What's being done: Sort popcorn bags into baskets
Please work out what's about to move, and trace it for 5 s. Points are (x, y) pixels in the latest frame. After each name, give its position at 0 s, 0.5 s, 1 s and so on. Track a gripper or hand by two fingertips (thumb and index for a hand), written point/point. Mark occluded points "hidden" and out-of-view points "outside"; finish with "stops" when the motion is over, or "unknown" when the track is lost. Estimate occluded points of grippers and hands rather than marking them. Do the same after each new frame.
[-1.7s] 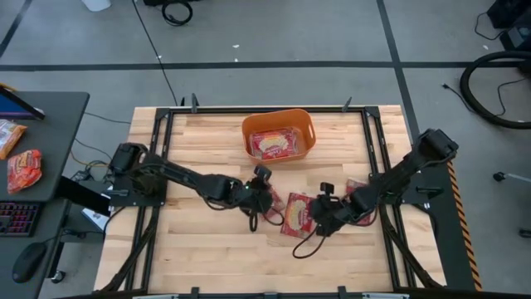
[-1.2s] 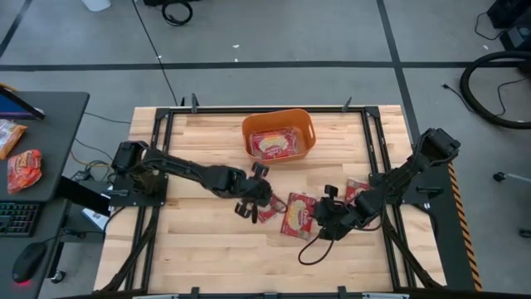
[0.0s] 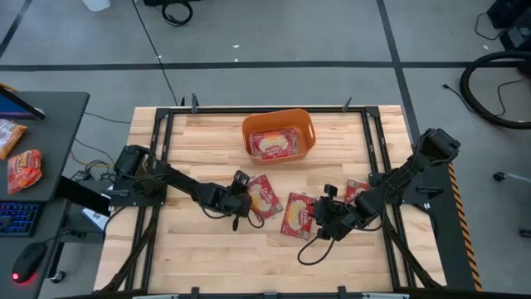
red popcorn bag: (262, 197) (268, 191) (274, 186) (278, 156) (267, 125) (271, 138) (274, 138) (275, 136) (274, 139) (274, 143) (274, 144)
robot's left gripper: (246, 187)/(244, 191) (253, 187)/(253, 188) (269, 173)/(269, 173) (274, 139)/(274, 139) (254, 114)/(254, 114) (249, 133)/(250, 134) (252, 139)/(253, 140) (256, 143)/(256, 145) (261, 152)/(261, 159) (270, 164)/(269, 171) (269, 172)/(267, 179)
robot's right gripper: (308, 213)/(309, 205) (308, 214)/(309, 206) (308, 212)/(309, 204) (308, 212)/(309, 204) (308, 212)/(309, 204) (305, 210)/(307, 202) (285, 173)/(288, 165) (285, 150)/(289, 140) (288, 149)/(292, 139) (288, 135)/(294, 125) (285, 164)/(288, 152)

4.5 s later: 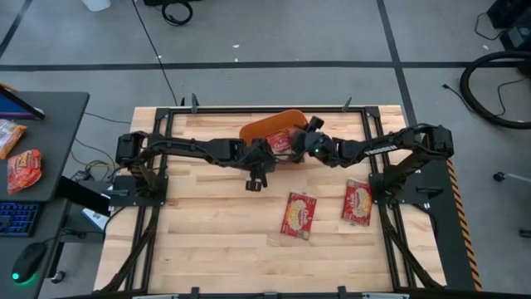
red popcorn bag: (299, 216) (299, 216) (299, 216) (299, 216) (299, 216) (299, 216) (299, 216) (298, 216) (293, 215) (286, 215) (281, 214)
red popcorn bag: (358, 203) (358, 203) (358, 203) (358, 203) (358, 203) (358, 203) (358, 203) (339, 201) (320, 196) (308, 190) (300, 186)
robot's left gripper: (270, 164)/(269, 171) (269, 172)/(267, 179) (253, 177)/(252, 184) (245, 181)/(245, 188) (245, 183)/(245, 190) (253, 197)/(252, 203) (260, 198)/(259, 205) (260, 198)/(259, 205) (260, 199)/(259, 205) (259, 200)/(259, 206) (257, 204)/(257, 211)
robot's right gripper: (288, 135)/(294, 125) (285, 164)/(288, 152) (281, 160)/(285, 150) (278, 148)/(277, 138) (283, 168)/(285, 157) (311, 216)/(312, 203) (351, 215)/(358, 206) (342, 212)/(347, 204) (300, 200)/(304, 191) (296, 203)/(301, 193) (296, 202)/(301, 193)

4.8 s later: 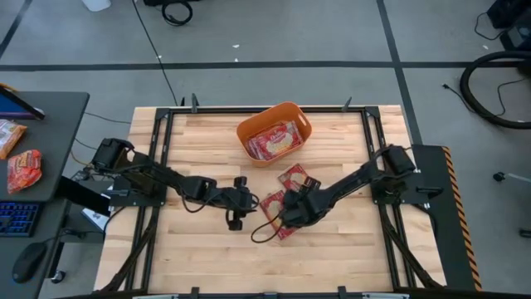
red popcorn bag: (301, 186) (299, 187) (297, 188) (284, 172) (273, 145) (270, 129) stops
robot's left gripper: (258, 204)/(257, 210) (253, 202)/(252, 209) (244, 195)/(244, 202) (245, 195)/(245, 202) (245, 195)/(245, 202) (245, 195)/(245, 202) (245, 195)/(245, 202) (244, 201)/(244, 207) (253, 204)/(253, 211) (258, 200)/(255, 209) (262, 202)/(260, 208)
robot's right gripper: (296, 202)/(301, 192) (298, 201)/(301, 194) (301, 198)/(301, 197) (295, 180)/(295, 180) (282, 154)/(282, 154) (280, 133)/(279, 132) (284, 130)/(285, 125) (274, 178)/(274, 173) (280, 207)/(280, 201) (282, 217)/(283, 211) (281, 220)/(282, 214)

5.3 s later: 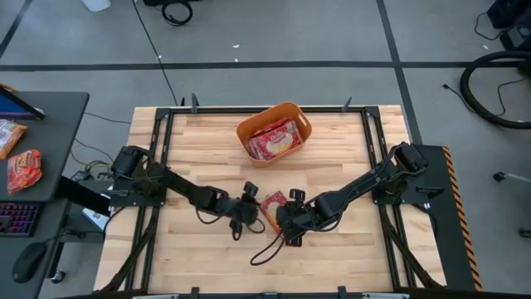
red popcorn bag: (281, 214) (283, 215) (284, 215) (285, 216) (285, 215) (280, 209) (280, 210) (277, 206) (280, 193) (282, 157) (276, 145)
robot's left gripper: (260, 204)/(258, 209) (264, 205)/(262, 211) (267, 205)/(265, 211) (266, 205)/(264, 211) (267, 204)/(265, 210) (265, 210)/(261, 219) (265, 198)/(263, 210) (269, 201)/(268, 209) (268, 194)/(268, 195) (269, 156)/(270, 157) (276, 133)/(276, 134)
robot's right gripper: (282, 221)/(283, 216) (299, 227)/(298, 220) (296, 238)/(294, 226) (297, 237)/(295, 225) (298, 228)/(297, 223) (292, 222)/(292, 222) (285, 209)/(285, 209) (280, 209)/(280, 209) (290, 201)/(290, 195) (313, 176)/(316, 169) (317, 175)/(320, 169)

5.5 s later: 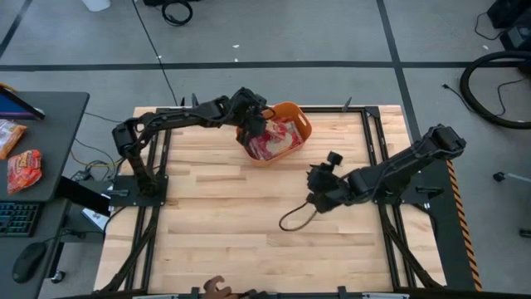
red popcorn bag: (270, 133) (270, 130) (269, 126) (272, 133) (276, 135) (279, 135) stops
hand on the left: (229, 289)/(222, 279) (216, 292)/(208, 287) (205, 297)/(198, 290) outside outside outside outside outside outside outside outside
robot's left gripper: (268, 124)/(268, 126) (262, 120)/(259, 128) (255, 118)/(252, 127) (253, 120)/(253, 129) (258, 140)/(256, 150) (259, 153)/(257, 162) (250, 166)/(250, 176) (240, 166)/(240, 175) (229, 164)/(229, 173) (216, 162)/(217, 170) (208, 158)/(209, 166)
robot's right gripper: (309, 170)/(312, 165) (285, 155)/(287, 149) (276, 150)/(278, 145) (269, 150)/(271, 145) (281, 135)/(284, 130) (280, 129)/(283, 125) (291, 149)/(294, 144) (306, 155)/(308, 150) (316, 156)/(318, 151) (323, 155)/(325, 150) (328, 159)/(329, 154)

